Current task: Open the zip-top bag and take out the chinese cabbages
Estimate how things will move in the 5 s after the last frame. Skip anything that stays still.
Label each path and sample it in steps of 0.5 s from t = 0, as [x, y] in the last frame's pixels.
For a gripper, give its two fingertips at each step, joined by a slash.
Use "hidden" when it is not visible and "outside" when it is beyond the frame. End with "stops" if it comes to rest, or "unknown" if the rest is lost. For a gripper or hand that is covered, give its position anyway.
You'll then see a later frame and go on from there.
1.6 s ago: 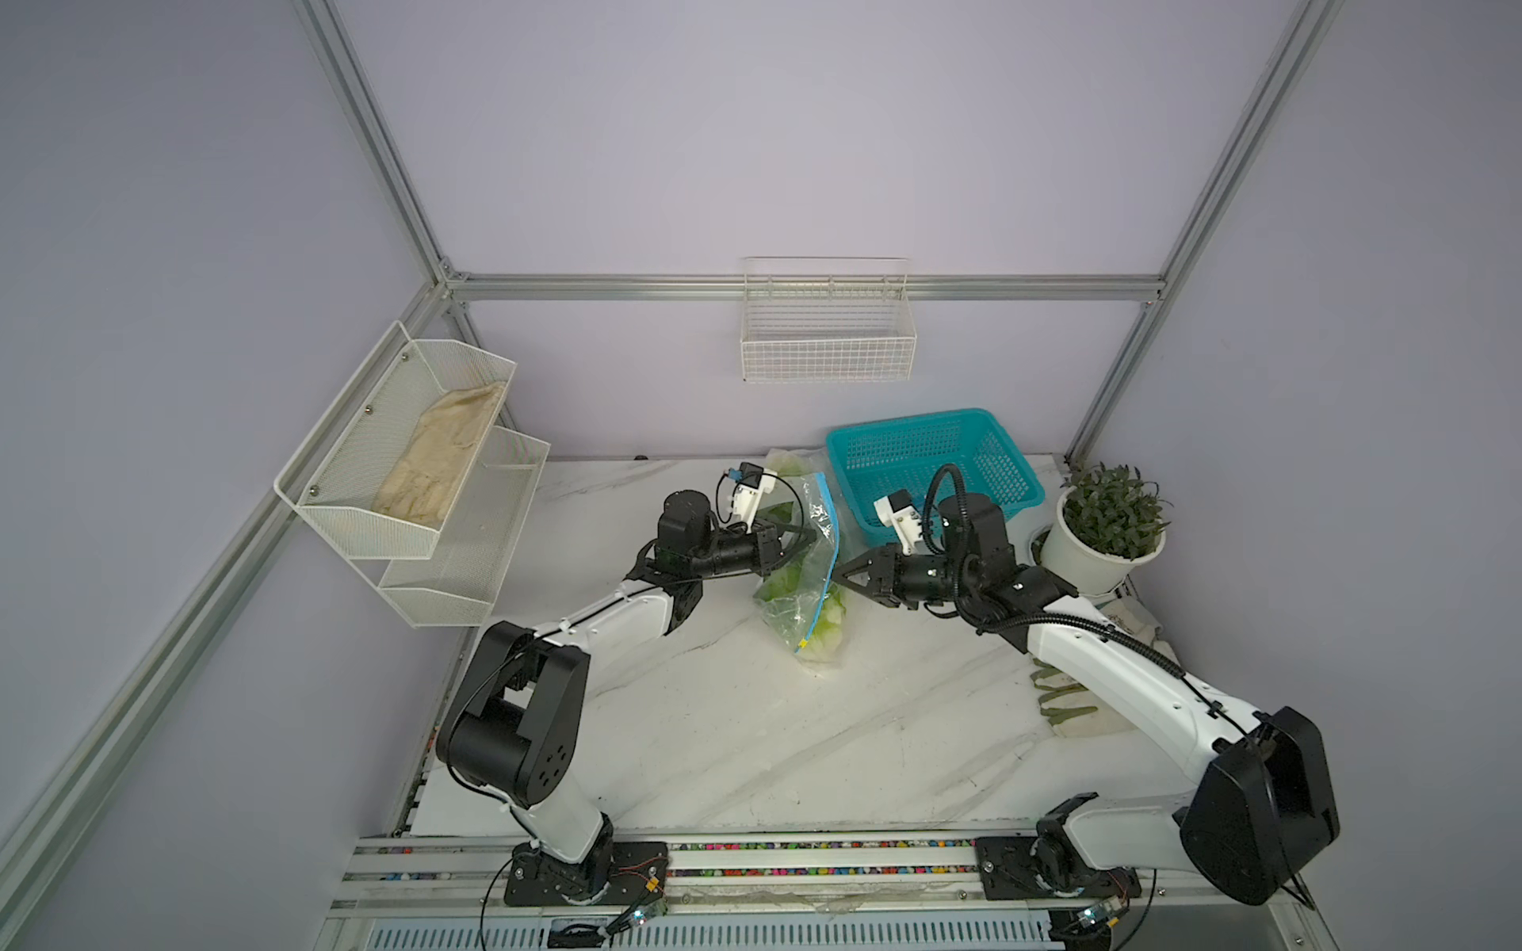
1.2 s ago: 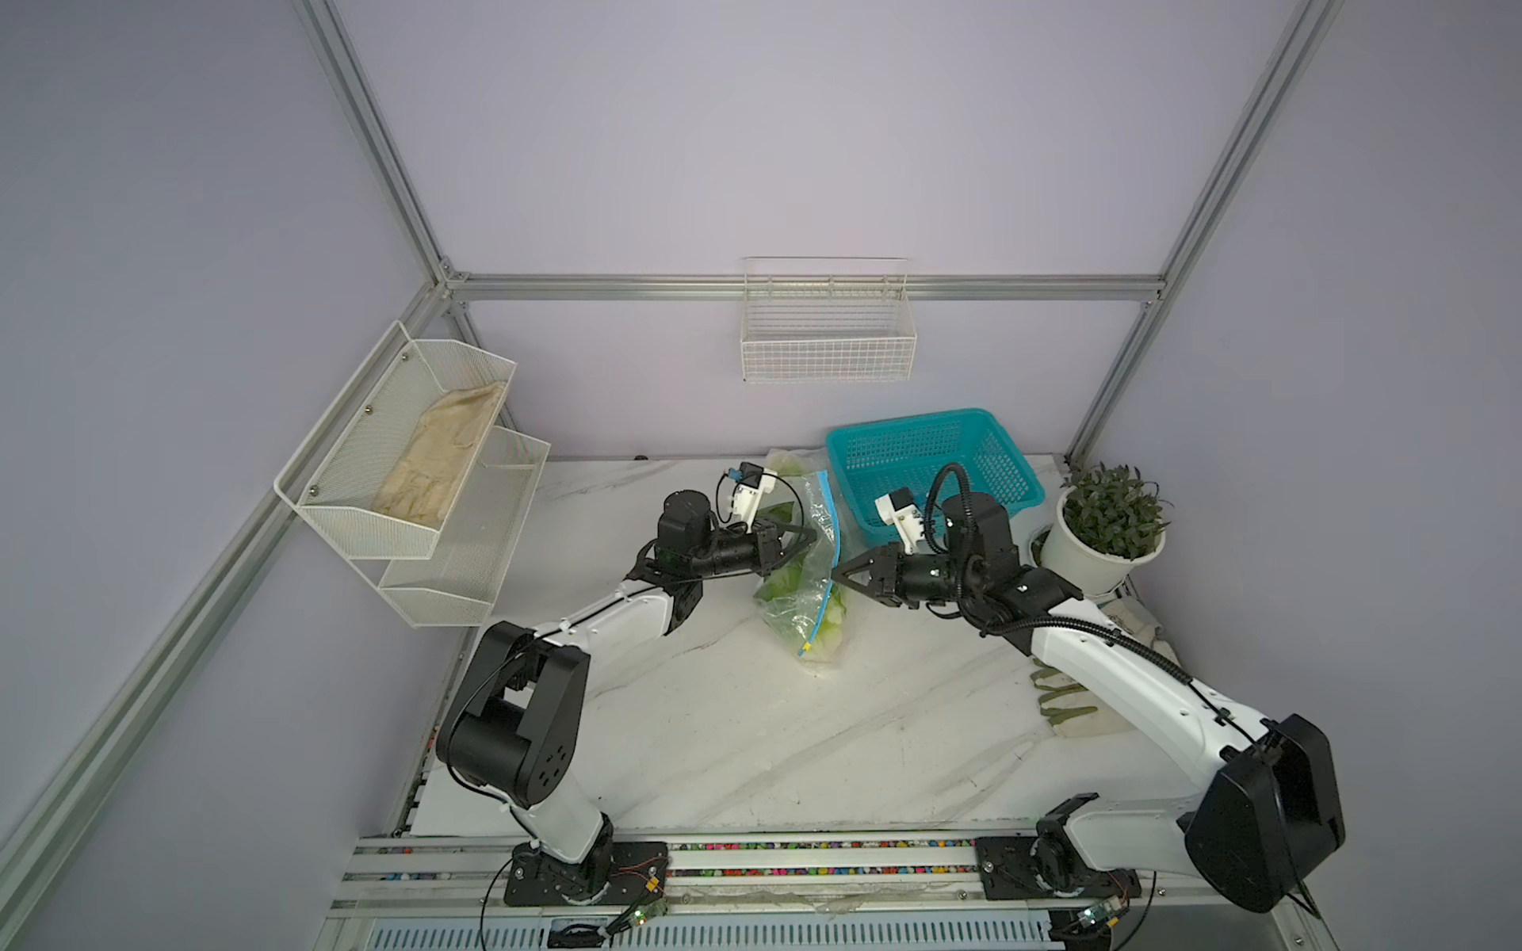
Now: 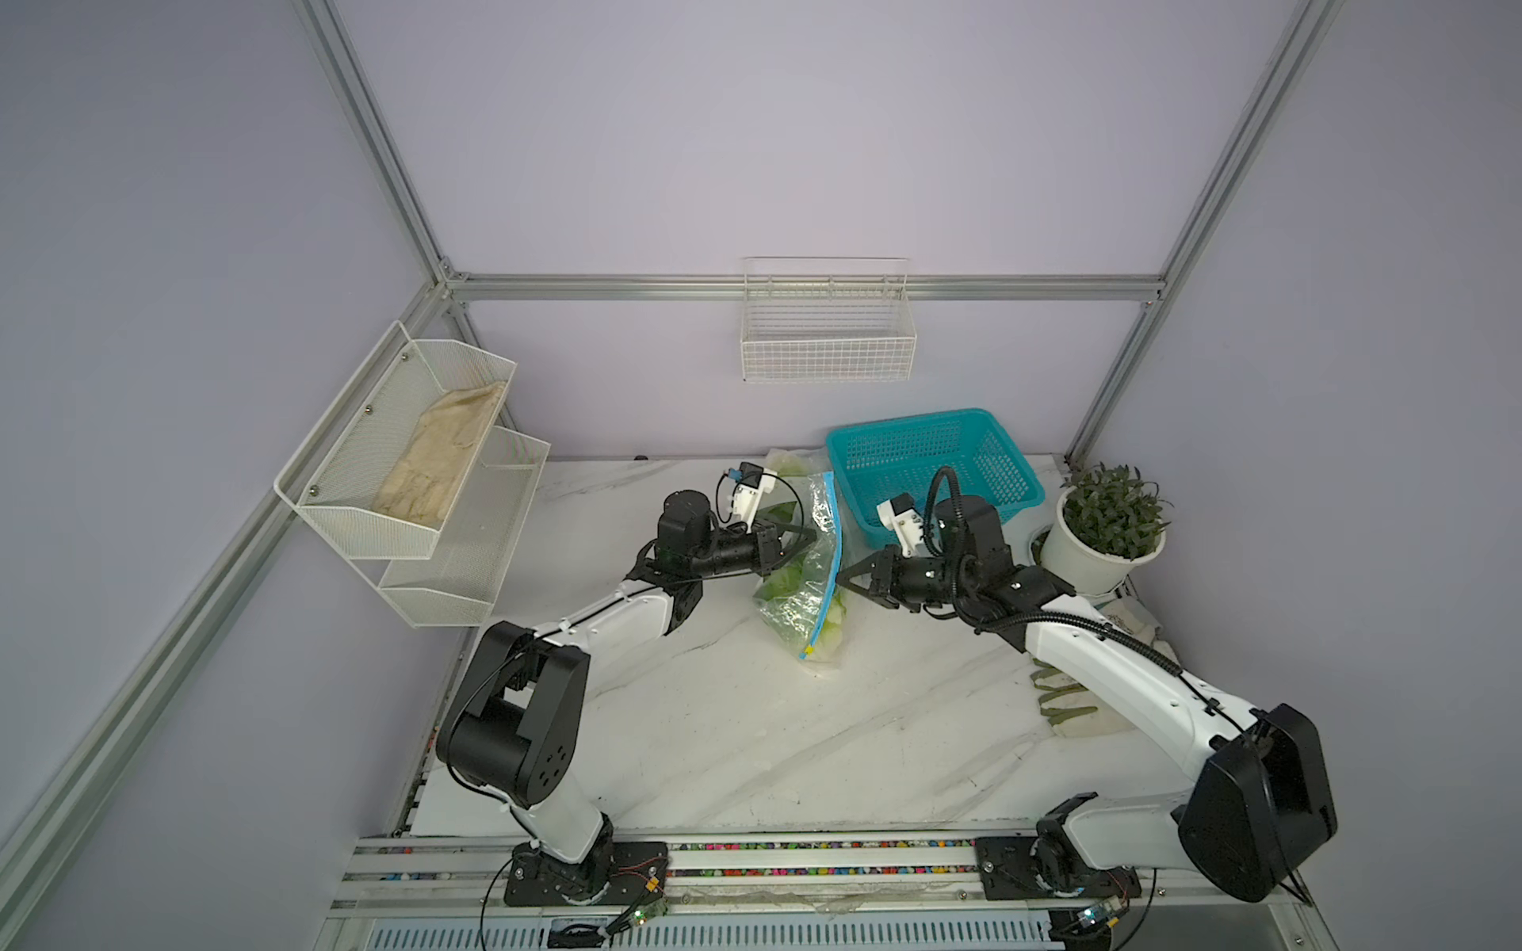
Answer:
robot's left gripper: [816, 535]/[816, 535] [816, 534]/[816, 535] [816, 534]/[816, 535] [816, 534]/[816, 535] [816, 534]/[816, 535] [816, 534]/[816, 535] [806, 530]/[824, 538] [789, 525]/[815, 537] [792, 547]/[805, 552] [793, 543]/[808, 550] [775, 545]/[794, 553]
robot's right gripper: [837, 579]/[838, 579] [839, 580]/[842, 581] [835, 578]/[841, 581] [833, 581]/[836, 582] [833, 581]/[835, 582] [835, 583]/[837, 584] [841, 564]/[857, 570] [842, 537]/[865, 540] [823, 569]/[841, 570] [816, 563]/[817, 563] [835, 556]/[836, 557]

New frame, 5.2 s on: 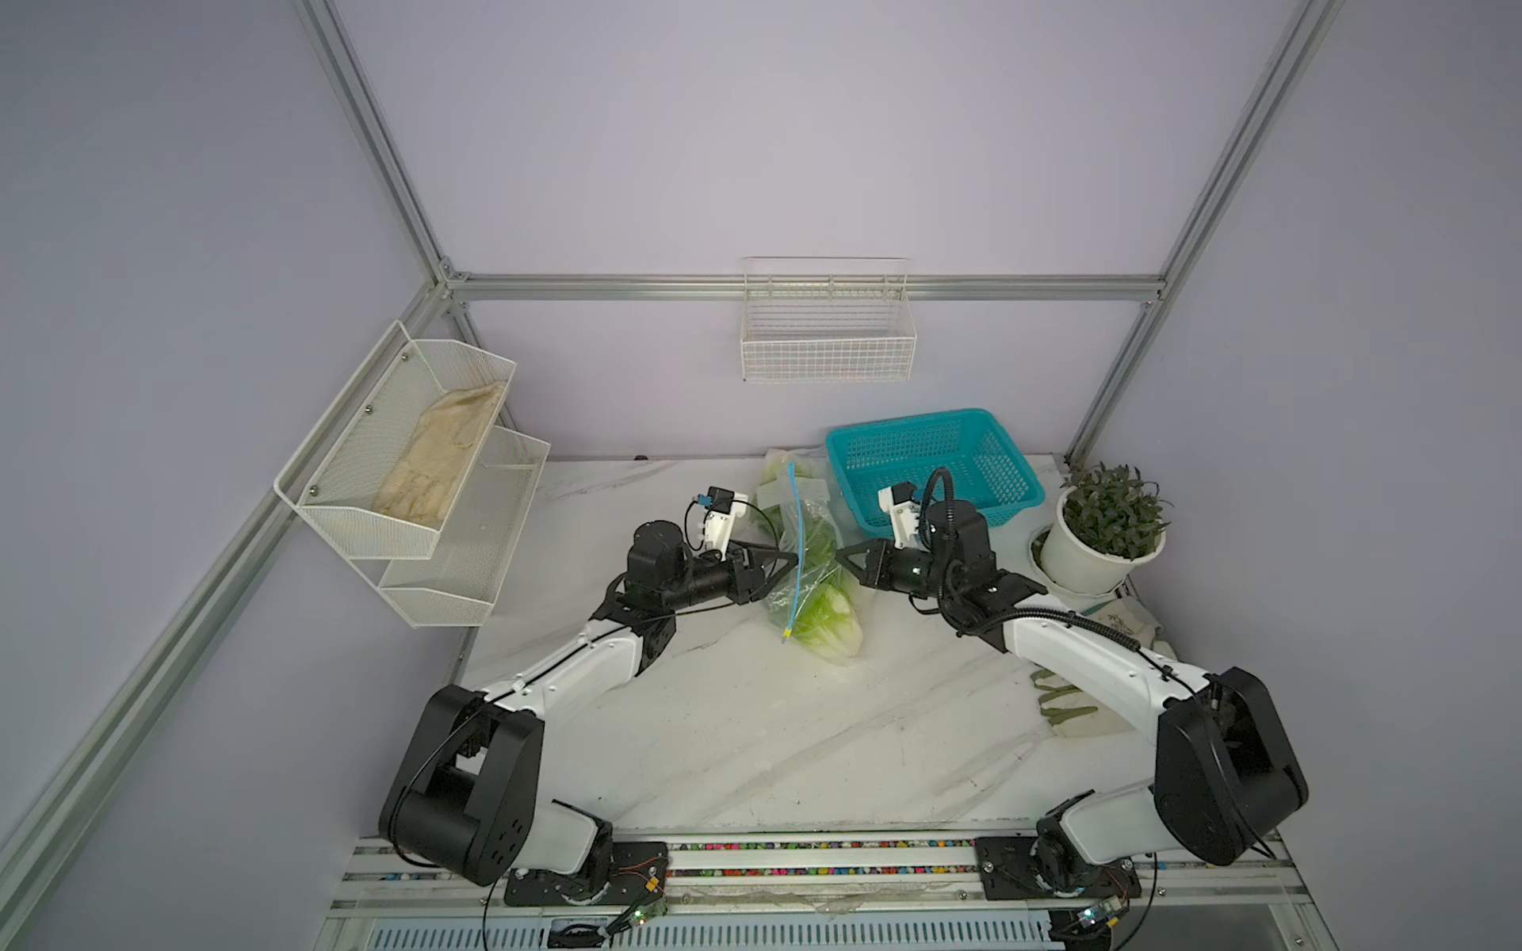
clear zip-top bag with blue zipper: [811, 571] [819, 578] [823, 578] [827, 580] [835, 576] stops
chinese cabbage: [811, 582] [829, 575] [835, 576] [837, 577] stops
chinese cabbage: [825, 618] [843, 623] [847, 626] [847, 627] [854, 624] [868, 616] [869, 615] [864, 620] stops
robot's right gripper: [838, 555]/[839, 555] [848, 554]/[856, 555] [823, 541]/[842, 545] [813, 560]/[823, 562] [851, 549]/[852, 550] [889, 535]/[890, 535] [875, 526]/[895, 532] [791, 528]/[819, 520] [792, 551]/[813, 543] [797, 554]/[821, 545] [809, 547]/[827, 542]

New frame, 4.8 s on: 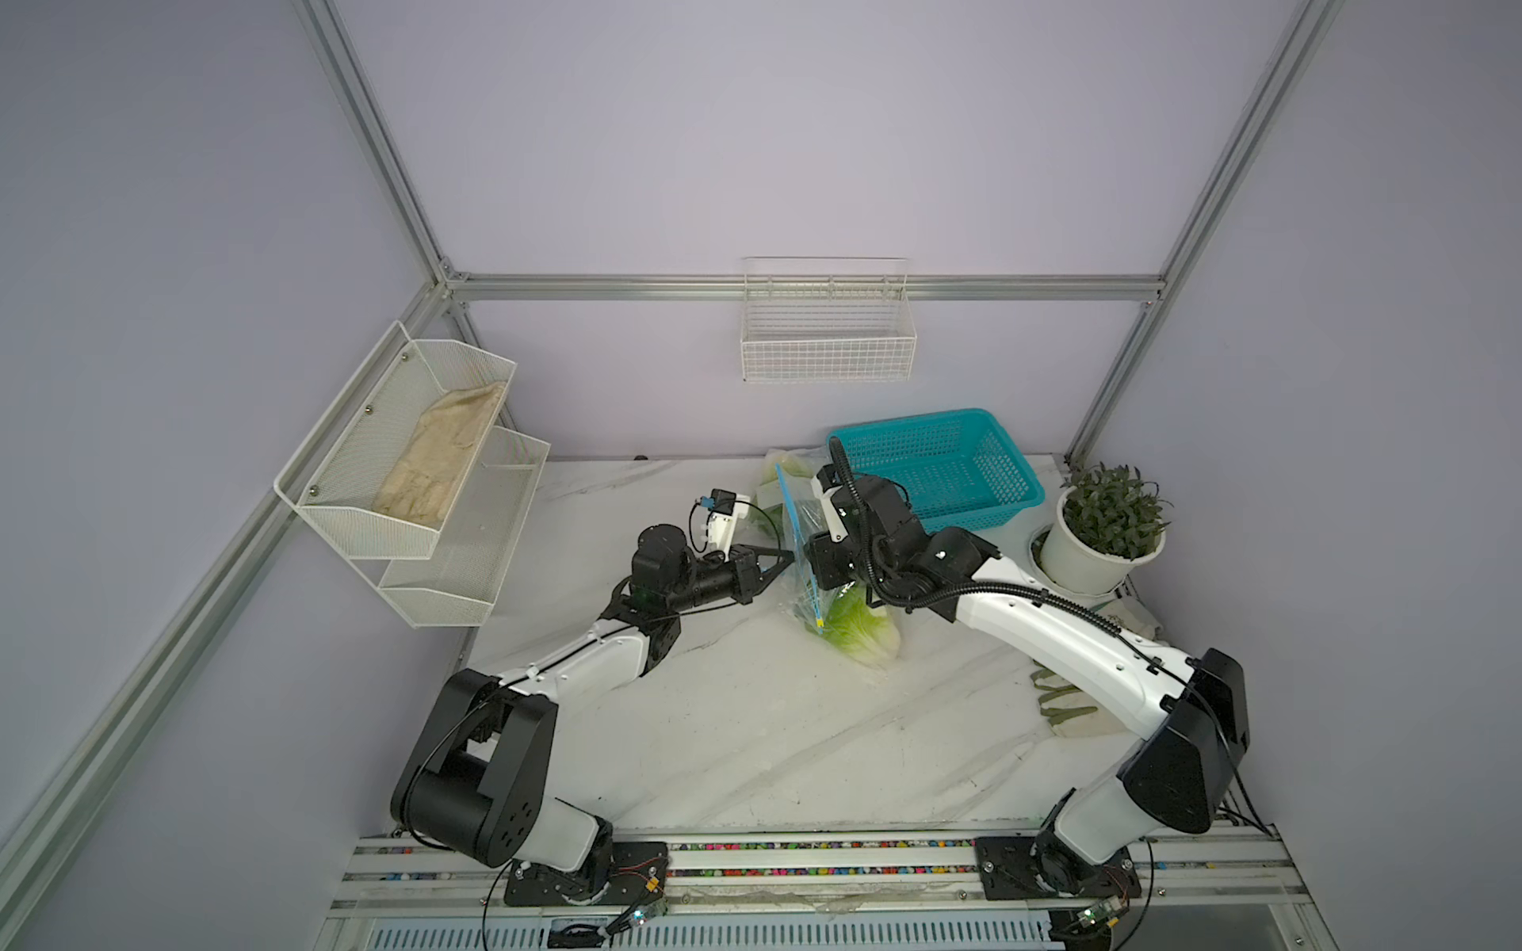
clear zip-top bag with blue zipper: [837, 573] [837, 573] [842, 580] [842, 580] [842, 580] [799, 576] [740, 576] [736, 600] stops
chinese cabbage: [847, 580] [847, 580] [847, 580] [845, 579] [843, 578] [796, 573] [730, 572] [712, 598] stops
chinese cabbage: [859, 625] [859, 625] [861, 625] [859, 624] [857, 623] [807, 622] [736, 625] [716, 645] stops
robot's left gripper: [793, 556]/[793, 556] [793, 556]/[793, 556] [775, 545]/[802, 553] [782, 523]/[820, 529] [799, 536]/[807, 536] [784, 531]/[785, 531] [692, 523]/[693, 523] [761, 543]/[762, 543] [786, 543]/[788, 544] stops
robot's right gripper: [806, 550]/[827, 543] [801, 544]/[819, 538] [815, 545]/[817, 544] [814, 538]/[816, 538] [823, 532]/[825, 532] [819, 528]/[821, 527] [759, 531]/[760, 531] [829, 584]/[831, 585] [808, 543]/[820, 544] [767, 589]/[777, 591] [752, 590]/[763, 593]

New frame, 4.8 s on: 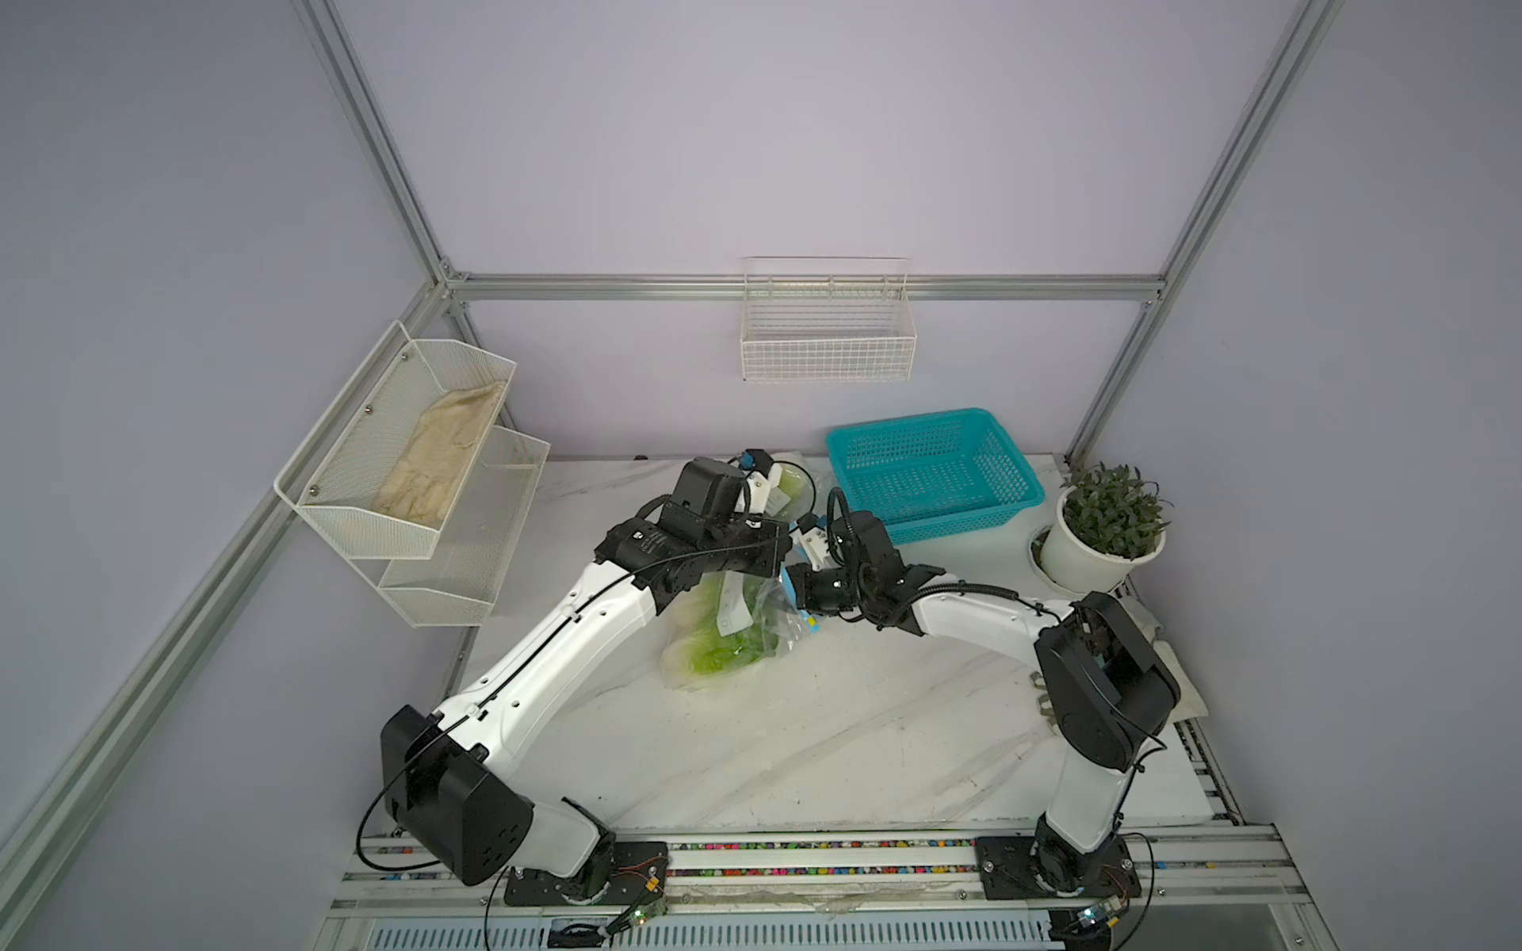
clear zip-top bag with blue zipper: [740, 611] [742, 609] [748, 607] [756, 606] [762, 606] [758, 607] [749, 609] [738, 618] [762, 618] [768, 618] [778, 615]
chinese cabbage: [718, 602] [726, 598] [728, 599] [734, 598] [743, 597] [737, 598] [725, 602] [715, 611] [734, 603] [743, 601] [752, 594]
chinese cabbage: [725, 647] [731, 645] [733, 646] [738, 646] [746, 644] [740, 646] [730, 649] [724, 657] [738, 659] [744, 658] [755, 655]
robot's left gripper: [791, 543]/[792, 543] [796, 544]/[797, 544] [798, 549]/[799, 549] [800, 546]/[801, 547] [801, 543]/[802, 543] [801, 543]/[802, 543] [800, 543]/[801, 543] [782, 542]/[809, 548] [654, 590]/[702, 568] [695, 656]/[723, 628] [707, 636]/[708, 635]
robot's right gripper: [756, 597]/[768, 600] [751, 575]/[763, 580] [750, 577]/[769, 585] [764, 581]/[780, 587] [784, 576]/[798, 581] [775, 578]/[785, 582] [746, 585]/[763, 591] [737, 600]/[738, 600] [761, 597]/[763, 598] stops

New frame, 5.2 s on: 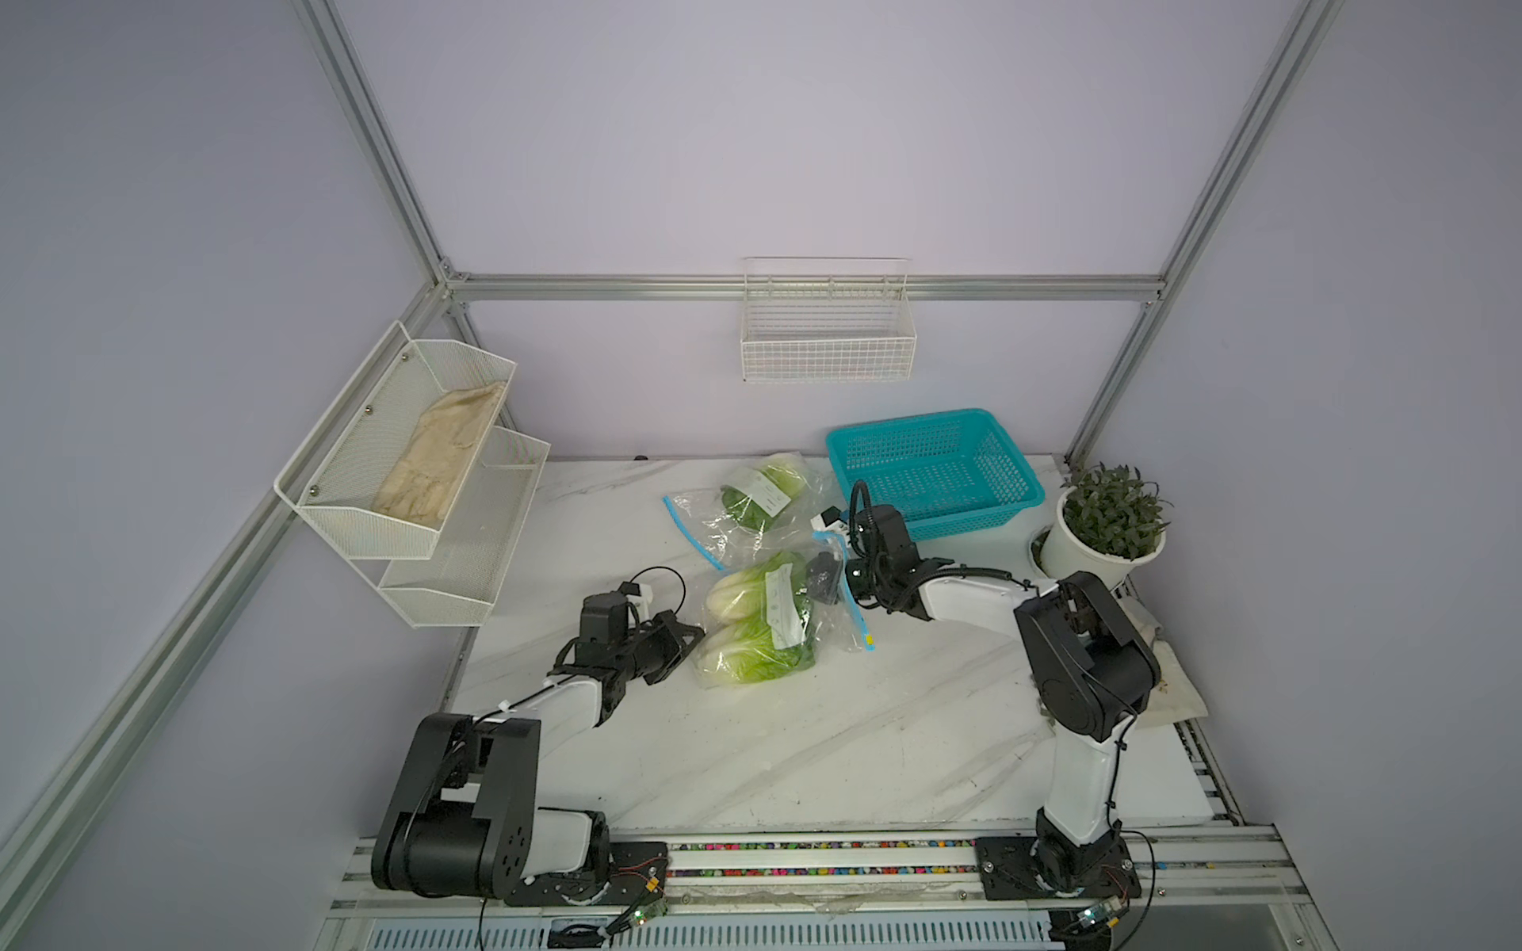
clear zip-top bag with blue zipper: [785, 613] [775, 597] [768, 578] [772, 582] [775, 585] [778, 586] [782, 587] [782, 589] [769, 592] stops
chinese cabbage: [761, 587] [816, 566] [889, 509] [889, 488] [888, 474] [895, 486] stops
chinese cabbage: [759, 651] [742, 637] stops
robot's right gripper: [787, 582]/[788, 583] [840, 556]/[841, 556] [902, 504]/[904, 505] [909, 460]/[910, 461] [888, 461]/[891, 465] [899, 458]/[917, 471] [885, 556]/[893, 560] [847, 566]/[852, 569] [794, 600]/[802, 601] [784, 601]/[794, 603] [784, 590]/[796, 593]

